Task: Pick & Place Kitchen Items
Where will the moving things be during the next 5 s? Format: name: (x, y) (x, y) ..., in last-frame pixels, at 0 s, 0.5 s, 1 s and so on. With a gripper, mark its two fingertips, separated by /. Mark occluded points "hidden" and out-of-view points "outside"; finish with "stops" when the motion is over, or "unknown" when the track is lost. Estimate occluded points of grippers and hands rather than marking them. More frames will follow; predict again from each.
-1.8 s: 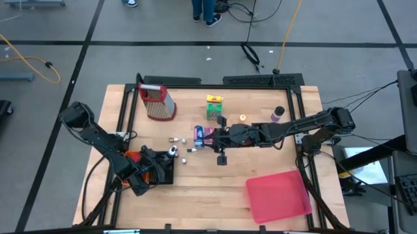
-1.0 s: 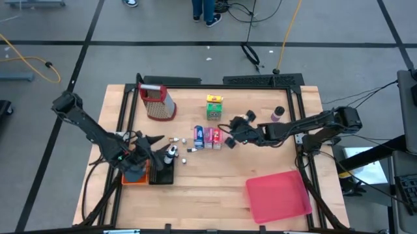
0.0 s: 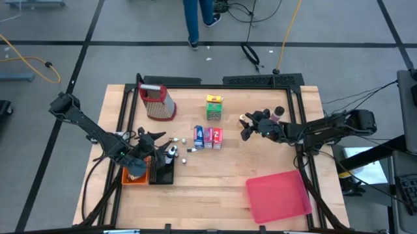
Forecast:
small yellow bottle: (242, 120) (242, 120) (240, 119) (229, 125) (220, 131) (212, 137) (206, 142) (206, 143) (206, 145) (207, 145) (199, 145)
robot's left gripper: (167, 133)/(173, 141) (167, 133)/(173, 141) (167, 133)/(173, 141) (172, 137)/(177, 146) (183, 139)/(185, 149) (195, 142)/(196, 152) (203, 140)/(204, 150) (207, 140)/(207, 150) (207, 145)/(207, 148) (207, 146)/(207, 149) (201, 143)/(201, 146)
robot's right gripper: (239, 119)/(245, 114) (237, 116)/(243, 111) (236, 115)/(239, 113) (225, 119)/(227, 115) (211, 134)/(212, 129) (202, 139)/(202, 134) (202, 140)/(202, 135) (202, 143)/(202, 138) stops

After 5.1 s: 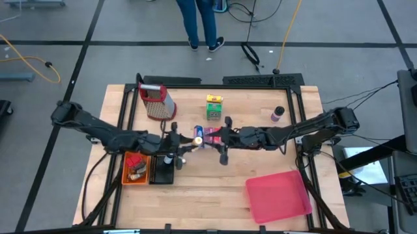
small yellow bottle: (197, 144) (171, 147) (167, 151) (162, 154) (160, 156) stops
robot's left gripper: (198, 142)/(198, 145) (172, 147)/(173, 150) (163, 156)/(164, 159) (160, 159)/(162, 161) (161, 155)/(163, 158) (159, 153)/(165, 160) (157, 144)/(164, 151) (152, 129)/(161, 135) (152, 126)/(160, 132) (155, 128)/(163, 135) (157, 128)/(165, 136)
robot's right gripper: (205, 141)/(206, 135) (210, 138)/(211, 133) (210, 138)/(211, 133) (210, 139)/(211, 133) (210, 139)/(211, 133) (210, 139)/(211, 133) (210, 139)/(211, 133) (210, 144)/(210, 139) (204, 166)/(203, 161) (215, 151)/(217, 146) (220, 150)/(222, 146)

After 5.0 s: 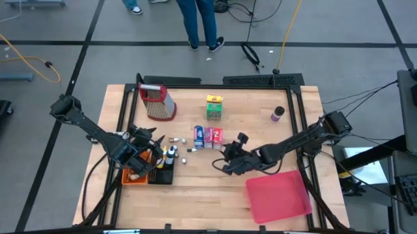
red carton: (218, 138) (218, 138) (218, 136) (216, 135) (216, 135) (218, 136) (218, 136) (217, 136) (217, 136) (224, 140) (235, 146)
robot's right gripper: (220, 150)/(222, 146) (220, 145)/(223, 141) (219, 143)/(222, 139) (218, 140)/(218, 140) (219, 142)/(219, 142) (224, 137)/(227, 132) (221, 134)/(226, 129) (219, 136)/(224, 131) (219, 133)/(221, 131) (220, 131)/(220, 130) (227, 134)/(227, 134)

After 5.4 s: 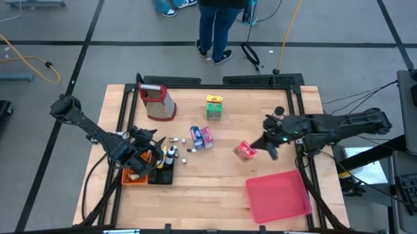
red carton: (245, 151) (272, 183) (286, 187) (287, 183) (288, 182) (288, 181) (291, 185) (294, 187) stops
robot's right gripper: (251, 147)/(251, 147) (275, 177)/(275, 177) (288, 180)/(288, 180) (288, 176)/(288, 176) (289, 177)/(289, 177) (289, 175)/(290, 173) (293, 178)/(297, 174) (284, 168)/(287, 164) (246, 157)/(247, 152) (222, 132)/(224, 126) (216, 120)/(219, 115)

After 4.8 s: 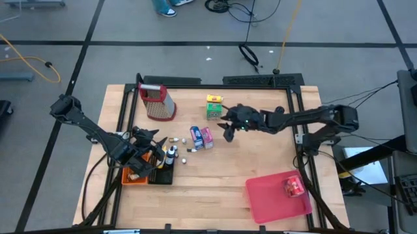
green carton: (214, 112) (214, 112) (212, 110) (212, 111) (210, 111) (208, 110) (209, 111) (219, 128) (235, 154) (253, 178) (266, 183)
robot's right gripper: (217, 123)/(220, 118) (219, 118)/(222, 113) (217, 115)/(220, 110) (215, 111)/(219, 106) (214, 112)/(218, 107) (213, 108)/(214, 107) (213, 110)/(213, 110) (224, 121)/(224, 121) (244, 154)/(244, 154) (264, 176)/(264, 176) (277, 179)/(277, 179)

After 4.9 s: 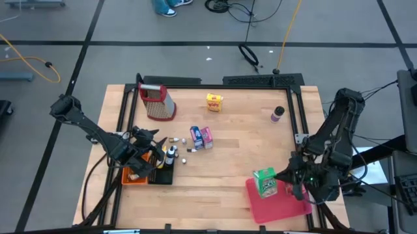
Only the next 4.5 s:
green carton: (266, 183) (267, 182) (268, 181) (270, 181) (275, 183) (278, 184) stops
robot's right gripper: (275, 178)/(275, 178) (278, 178)/(278, 178) (277, 176)/(277, 176) (275, 178)/(277, 173) (276, 177)/(278, 171) (261, 160)/(263, 154) (233, 134)/(236, 128) (219, 116)/(222, 111) (220, 106)/(224, 102) (219, 106)/(223, 101)

